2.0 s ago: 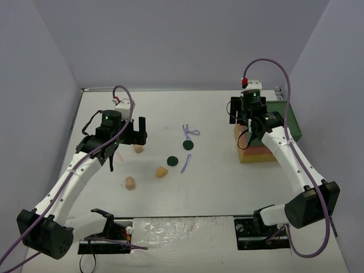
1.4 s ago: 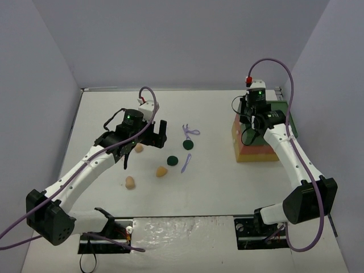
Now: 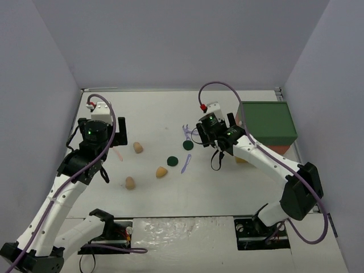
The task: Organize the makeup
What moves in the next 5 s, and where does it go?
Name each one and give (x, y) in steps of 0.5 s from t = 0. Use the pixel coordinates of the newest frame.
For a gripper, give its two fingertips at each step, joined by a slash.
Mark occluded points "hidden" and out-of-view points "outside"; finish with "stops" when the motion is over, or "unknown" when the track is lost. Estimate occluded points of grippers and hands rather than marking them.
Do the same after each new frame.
red drawer: (259, 133) (259, 133) (259, 133) (259, 133) (259, 133) (255, 133) (250, 133) (250, 133) (250, 133) (246, 133) (242, 134)
robot's right gripper: (210, 138)/(231, 131) (217, 138)/(237, 133) (219, 137)/(238, 132) (219, 136)/(239, 132) (217, 136)/(236, 132) (211, 136)/(230, 132) (199, 137)/(219, 132) (203, 129)/(224, 125) (209, 130)/(230, 128) (202, 132)/(222, 129) (194, 130)/(215, 125)

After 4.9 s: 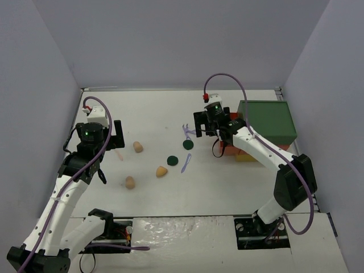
orange teardrop makeup sponge: (162, 172) (162, 172) (162, 172) hidden hidden hidden hidden (233, 144) (233, 144) (233, 143) hidden
robot's left gripper: (95, 136)/(119, 135) (91, 136)/(116, 134) (88, 138)/(113, 135) (88, 138)/(113, 135) (88, 138)/(113, 135) (89, 138)/(114, 135) (88, 138)/(113, 135) (77, 142)/(103, 136) (76, 142)/(102, 135) (78, 142)/(104, 135) (86, 141)/(110, 136)
robot's right gripper: (199, 131)/(219, 127) (170, 144)/(189, 131) (155, 177)/(166, 161) (157, 171)/(158, 170) (193, 123)/(195, 122) (226, 130)/(236, 130) (184, 136)/(202, 128) (132, 178)/(142, 163) (125, 186)/(131, 176) (142, 170)/(144, 168) (207, 127)/(210, 126)

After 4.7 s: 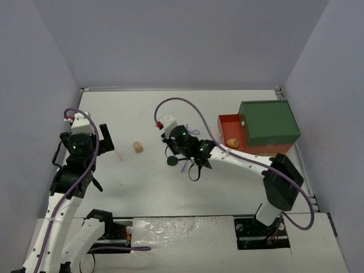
beige gourd-shaped makeup sponge: (138, 147) (138, 147) (138, 147) (138, 147) (138, 147) hidden hidden hidden (226, 135) (227, 135) hidden
robot's left gripper: (82, 141)/(107, 136) (86, 141)/(111, 137) (87, 141)/(111, 137) (87, 141)/(112, 137) (87, 141)/(111, 137) (87, 141)/(111, 137) (87, 141)/(111, 137) (89, 141)/(113, 137) stops
robot's right gripper: (169, 143)/(171, 141) (221, 125)/(224, 124) (219, 122)/(236, 118) (168, 124)/(184, 112) (137, 151)/(147, 137) (135, 151)/(140, 145) (147, 142)/(148, 141) (214, 120)/(216, 119) (225, 125)/(239, 123) (203, 127)/(219, 121) (169, 161)/(180, 151)

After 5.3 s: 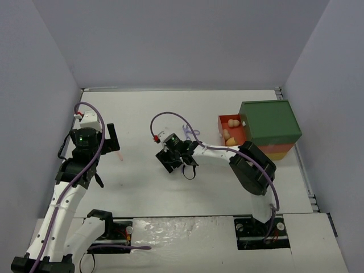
dark green round puff: (172, 161) (172, 161) hidden hidden hidden hidden (239, 134) (239, 134) (239, 134) hidden hidden
robot's right gripper: (167, 167)/(176, 158) (170, 161)/(171, 160) (195, 130)/(197, 129) (231, 126)/(241, 125) (216, 123)/(232, 120) (183, 140)/(196, 135) (179, 150)/(188, 147) (184, 146)/(190, 144) (188, 144)/(189, 144) (203, 120)/(204, 120) (230, 125)/(232, 125)

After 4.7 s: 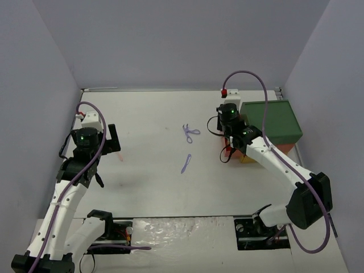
red drawer: (245, 134) (245, 134) (245, 134) (247, 134) (255, 134) (261, 133) stops
robot's right gripper: (222, 118)/(223, 118) (225, 127)/(236, 127) (196, 131)/(216, 127) (198, 134)/(218, 131) (210, 129)/(231, 128) (219, 129)/(240, 128) (222, 130)/(242, 128) (209, 133)/(229, 128) (213, 139)/(233, 135) (218, 142)/(238, 139) (218, 144)/(238, 142)

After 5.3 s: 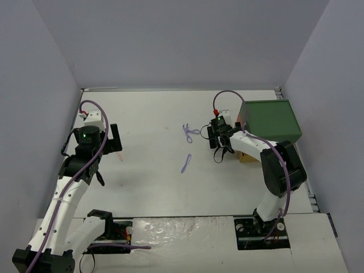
yellow drawer: (259, 141) (250, 142) (250, 142) (250, 142) (250, 142) (243, 142) (239, 142) stops
robot's right gripper: (217, 144)/(236, 141) (206, 147)/(225, 143) (196, 149)/(216, 144) (212, 138)/(232, 136) (210, 139)/(230, 137) (202, 142)/(222, 138) (198, 141)/(217, 137) (188, 129)/(206, 123) (185, 140)/(197, 135) (183, 140)/(191, 137) (184, 136)/(186, 135)

